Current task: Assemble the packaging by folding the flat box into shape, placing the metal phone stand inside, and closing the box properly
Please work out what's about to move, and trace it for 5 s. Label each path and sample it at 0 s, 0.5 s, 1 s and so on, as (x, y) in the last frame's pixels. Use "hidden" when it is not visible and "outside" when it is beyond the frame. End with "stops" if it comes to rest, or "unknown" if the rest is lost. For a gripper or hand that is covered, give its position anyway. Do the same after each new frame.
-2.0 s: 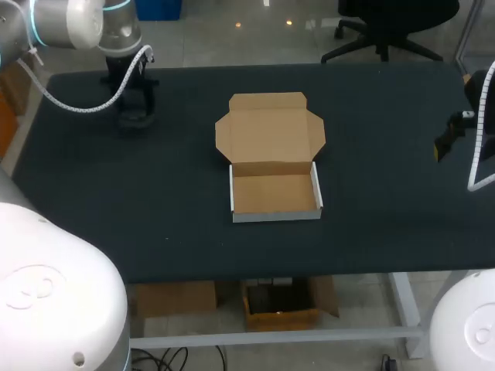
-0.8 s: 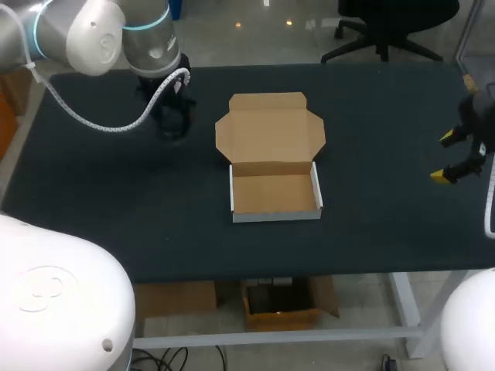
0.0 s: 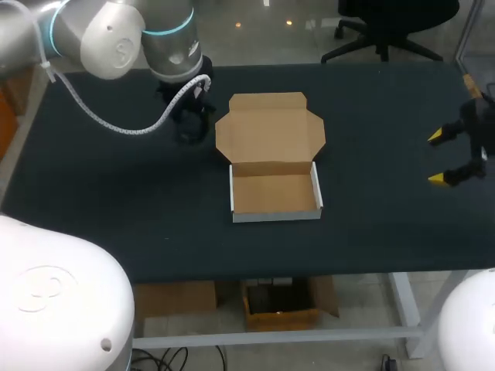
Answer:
dark metal phone stand: (192, 131) (202, 134) (224, 140) (236, 148) (257, 158) (268, 171) (278, 183) (277, 188) (277, 192) stops
robot's left gripper: (193, 123) (202, 127) (224, 132) (236, 140) (260, 150) (274, 164) (278, 178) (279, 182) (281, 179) (279, 176) (276, 178)
robot's right gripper: (436, 157) (428, 159) (416, 168) (401, 174) stops

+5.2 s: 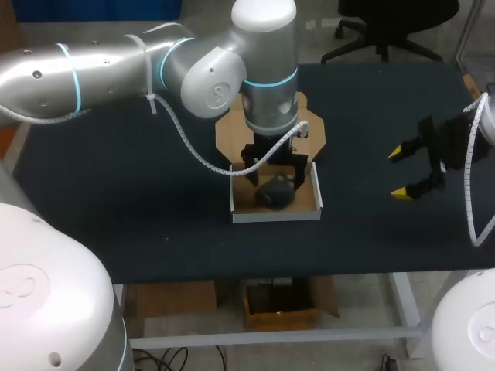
cardboard mailer box: (271, 156) (271, 156) (271, 156) (273, 165) (271, 175) stops
dark metal phone stand: (276, 192) (276, 193) (276, 193) (276, 202) (276, 210) stops
robot's left gripper: (275, 181) (280, 195) (284, 204) (283, 220) (282, 229) (283, 216) (259, 185) (223, 169) (200, 160) (192, 153) (194, 144)

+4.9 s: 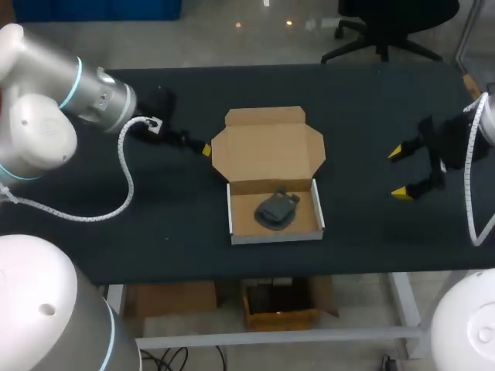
robot's left gripper: (193, 146) (196, 143) (203, 144) (211, 144) (223, 147) (228, 147) (230, 148) stops
robot's right gripper: (397, 173) (397, 173) (396, 171) (394, 153) (389, 134) (379, 125) (377, 123) (376, 122) (375, 121) (370, 109) (358, 95)

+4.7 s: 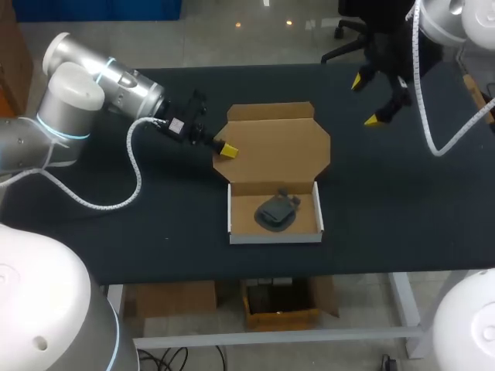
cardboard mailer box: (273, 172) (274, 175) (276, 183) (276, 186) (276, 188) stops
robot's left gripper: (232, 150) (232, 151) (236, 154) (233, 158) stops
robot's right gripper: (364, 102) (356, 94) (353, 92) (347, 89) (342, 86) (334, 84) (318, 79) (296, 80) (285, 100) (281, 115) (283, 127)

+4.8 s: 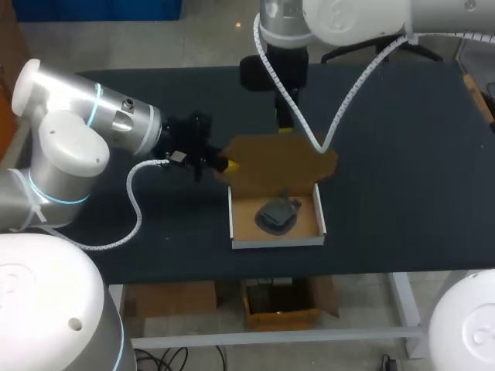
robot's right gripper: (283, 122) (283, 133) (280, 139) (279, 142) (277, 142) (277, 133) (292, 104) (290, 102) (297, 105) (304, 116) (313, 129)

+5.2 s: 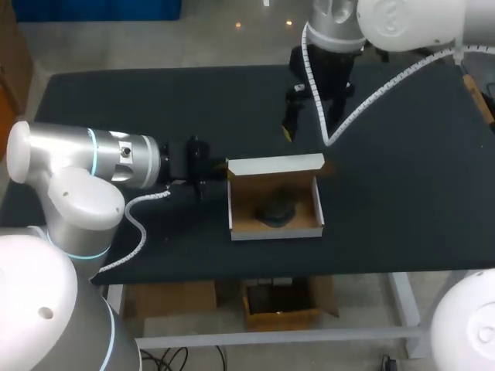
cardboard mailer box: (275, 196) (275, 197) (275, 199) (274, 202) (273, 204) stops
robot's left gripper: (232, 168) (233, 167) (232, 170) (232, 172) (231, 176) (230, 182) (230, 185) (231, 187) (229, 186) (215, 189) (191, 193)
robot's right gripper: (313, 129) (318, 136) (326, 154) (328, 154) (321, 164) (322, 165) (323, 177) (321, 180) (322, 186) (322, 188) (322, 193)

